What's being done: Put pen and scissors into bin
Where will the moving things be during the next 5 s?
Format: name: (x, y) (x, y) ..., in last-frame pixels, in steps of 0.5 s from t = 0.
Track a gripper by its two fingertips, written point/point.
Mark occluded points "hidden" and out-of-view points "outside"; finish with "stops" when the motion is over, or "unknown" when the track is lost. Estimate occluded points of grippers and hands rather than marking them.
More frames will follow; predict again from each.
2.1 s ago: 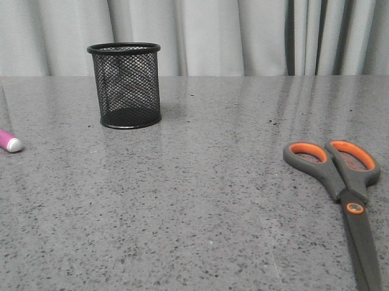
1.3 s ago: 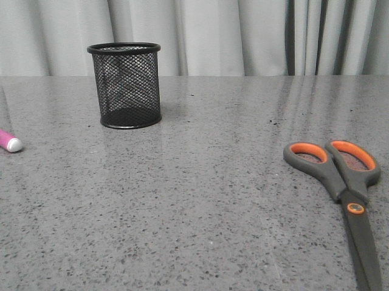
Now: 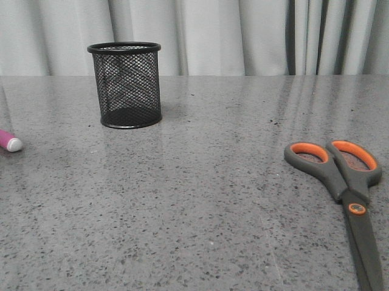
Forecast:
pink pen: (9, 141) (9, 141) (9, 141) hidden (42, 19) (85, 23) (129, 27) (127, 73) stops
robot's left gripper: outside/(3, 40) outside/(22, 109) (11, 146)/(37, 134) (19, 151)/(28, 148) (89, 12)/(95, 9) outside (176, 20)/(181, 19) (162, 1)/outside outside stops
robot's right gripper: outside outside outside outside outside outside outside outside outside (346, 98)/outside (330, 158)/outside

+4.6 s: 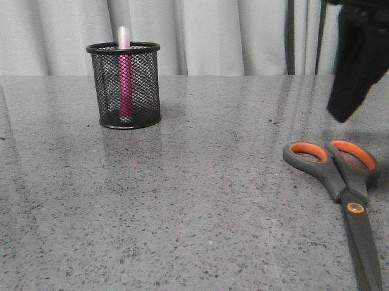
pink pen: (125, 75) (125, 75) (125, 75) (125, 75) (125, 75) (125, 75) (124, 74) (117, 73) stops
gray and orange scissors: (346, 194) (354, 194) (361, 193) (303, 141) (201, 56) (139, 17) (133, 42) (118, 46) stops
robot's right gripper: (338, 110)/outside (332, 165)/outside (325, 195)/(388, 204) (354, 206)/(382, 207) outside outside (133, 25)/(150, 26) outside outside stops

